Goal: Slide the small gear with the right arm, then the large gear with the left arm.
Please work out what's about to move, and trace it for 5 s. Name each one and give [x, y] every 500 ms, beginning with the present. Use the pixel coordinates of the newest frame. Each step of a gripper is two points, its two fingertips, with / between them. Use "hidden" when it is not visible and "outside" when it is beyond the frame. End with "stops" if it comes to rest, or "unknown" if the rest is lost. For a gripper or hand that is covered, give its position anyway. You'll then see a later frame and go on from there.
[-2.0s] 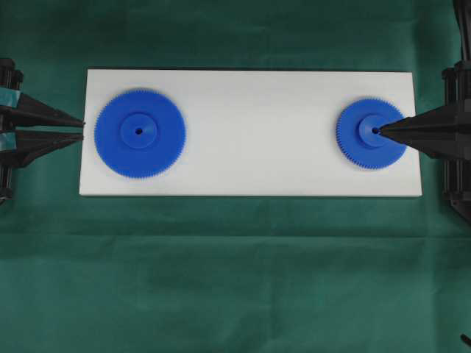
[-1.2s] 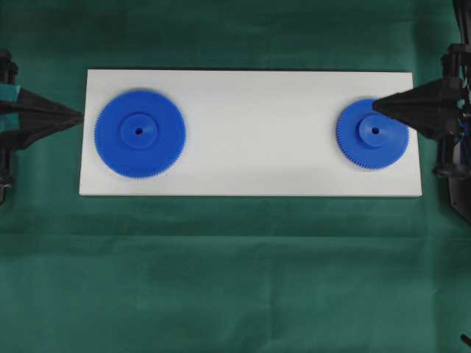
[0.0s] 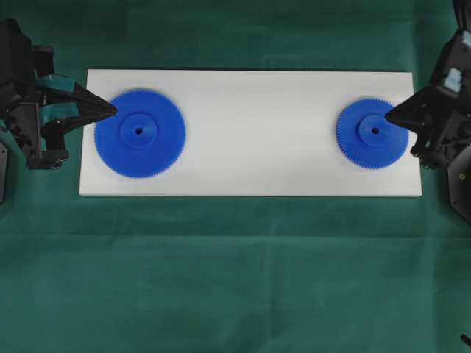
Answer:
small blue gear: [372, 133] [372, 133] [372, 133] [370, 133] [343, 130] [279, 126] [220, 127] [202, 135] [202, 135] [203, 136] [233, 124]
large blue gear: [140, 133] [140, 133] [140, 133] [140, 133] [140, 133] [140, 133] [138, 133] [121, 135] stops
robot's right gripper: [386, 128]/[397, 109] [377, 135]/[388, 117] [371, 139]/[383, 121] [372, 139]/[384, 123] [361, 137]/[372, 120] [297, 126]/[308, 107] [222, 140]/[229, 119] [207, 149]/[213, 127] [207, 149]/[212, 127] [206, 149]/[212, 127] [232, 136]/[242, 116]

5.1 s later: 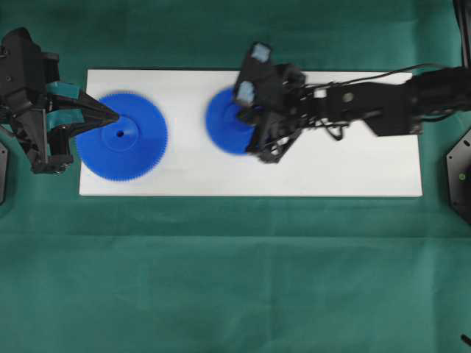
small blue gear: [241, 121] [290, 120] [340, 119] [381, 119] [386, 124] [384, 127] stops
robot's left gripper: [119, 113]/[119, 113] [119, 113]/[119, 113] [120, 112]/[120, 112] [120, 112]/[120, 112] [121, 112]/[121, 112] [121, 112]/[121, 112] [121, 111]/[121, 111] [118, 114]/[118, 114] [120, 123]/[120, 123] [123, 129]/[123, 129] [124, 126]/[124, 126]
robot's right gripper: [245, 131]/[255, 112] [313, 121]/[328, 107] [371, 127]/[389, 117] [389, 129]/[408, 118] [387, 132]/[404, 120] [372, 109]/[386, 91] [368, 103]/[380, 81] [368, 110]/[378, 87] [367, 112]/[377, 90] [368, 115]/[378, 93] [369, 118]/[378, 96]

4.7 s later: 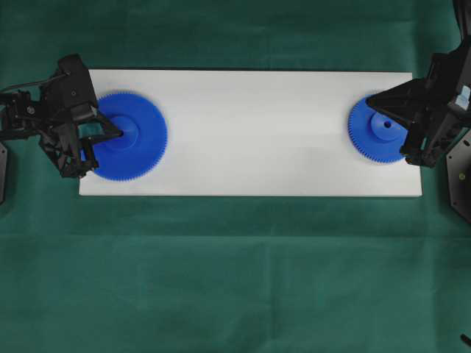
small blue gear: [384, 127] [384, 127] [384, 127] [384, 127] [384, 127] [387, 128] [395, 129] stops
large blue gear: [121, 135] [121, 135] [128, 134] [164, 125] [238, 115] [301, 112] [317, 114] [288, 114] [246, 113] [203, 111] [162, 119]
robot's left gripper: [123, 128]/[123, 128] [124, 127]/[124, 127] [125, 128]/[125, 128] [164, 121]/[164, 121] [249, 105]/[249, 105] [313, 108]/[313, 108] [329, 111]/[329, 111] [328, 112]/[328, 112] [299, 111]/[299, 111] [211, 104]/[211, 104] [145, 118]/[145, 118]
robot's right gripper: [369, 115]/[379, 93] [369, 118]/[378, 96] [369, 119]/[378, 97] [369, 119]/[379, 97] [372, 126]/[380, 104] [373, 126]/[382, 104] stops

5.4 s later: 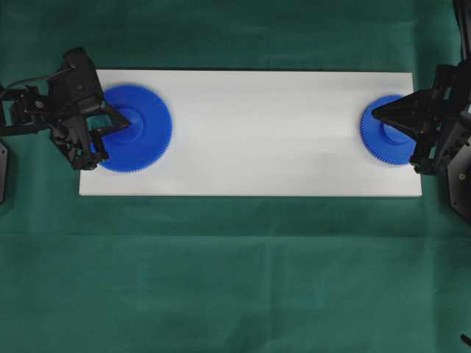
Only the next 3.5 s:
robot's left gripper: [131, 119]/[131, 119] [139, 113]/[139, 113] [141, 101]/[141, 101] [123, 112]/[123, 112] [83, 125]/[83, 125] [56, 136]/[56, 136] stops
robot's right gripper: [375, 127]/[384, 105] [375, 127]/[384, 105] [376, 127]/[384, 105] [383, 123]/[392, 101] [400, 119]/[408, 96] [396, 124]/[403, 98] [396, 125]/[403, 99] [392, 140]/[396, 113]

